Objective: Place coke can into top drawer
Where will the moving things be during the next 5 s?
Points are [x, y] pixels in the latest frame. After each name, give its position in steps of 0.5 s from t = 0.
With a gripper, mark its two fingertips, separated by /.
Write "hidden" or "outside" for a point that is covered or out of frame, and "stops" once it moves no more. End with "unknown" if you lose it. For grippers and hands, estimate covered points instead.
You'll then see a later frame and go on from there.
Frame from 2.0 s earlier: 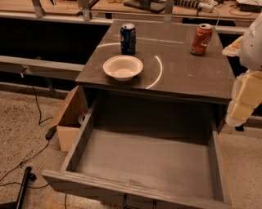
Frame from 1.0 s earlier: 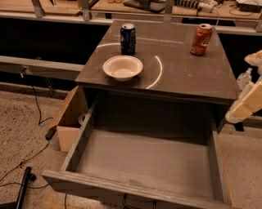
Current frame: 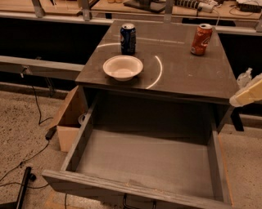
red coke can: [201, 40] [201, 40] [201, 40] [201, 40] [201, 40] [201, 40] [201, 40] [201, 40] [201, 40] [203, 39] [211, 37]
robot gripper with yellow fingers: [232, 102]/[237, 95] [222, 90]/[229, 83] [216, 78]/[223, 73] [213, 68]/[219, 63] [210, 64]/[217, 59] [201, 56]/[210, 51] [188, 46]/[202, 40] [184, 42]/[199, 37] [184, 41]/[201, 35] [192, 41]/[206, 36] [200, 40]/[214, 36]

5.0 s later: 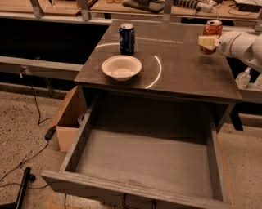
red coke can: [211, 37] [211, 44] [211, 47] [214, 59] [214, 69] [213, 73] [213, 74] [210, 88] [193, 109] [177, 119] [168, 124]
robot gripper with yellow fingers: [200, 40]/[214, 36] [200, 47]/[213, 42] [199, 49]/[212, 44] [202, 61]/[215, 55] [202, 72]/[215, 64] [201, 77]/[214, 68] [201, 80]/[215, 69] [199, 96]/[212, 84] [183, 120]/[196, 103] [166, 129]/[178, 111] [158, 133]/[168, 114]

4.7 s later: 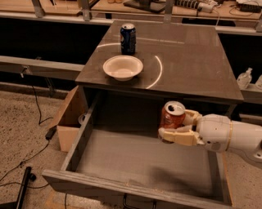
red coke can: [172, 122] [166, 125] [161, 127] [153, 126] [144, 126] [135, 126] [130, 128] [126, 129] [124, 132] [123, 134] [124, 135]
robot gripper with yellow fingers: [160, 132]/[172, 113] [156, 134]/[166, 115] [152, 136]/[160, 117] [144, 134]/[152, 117] [136, 133]/[143, 117] [128, 134]/[134, 117] [122, 135]/[129, 119] [118, 136]/[125, 120] [116, 140]/[124, 120] [114, 143]/[125, 119] [116, 142]/[127, 118]

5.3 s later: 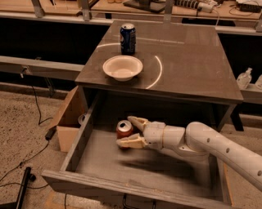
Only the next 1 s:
robot gripper with yellow fingers: [117, 142]/[129, 118] [133, 144]/[144, 121] [147, 136]/[149, 131]

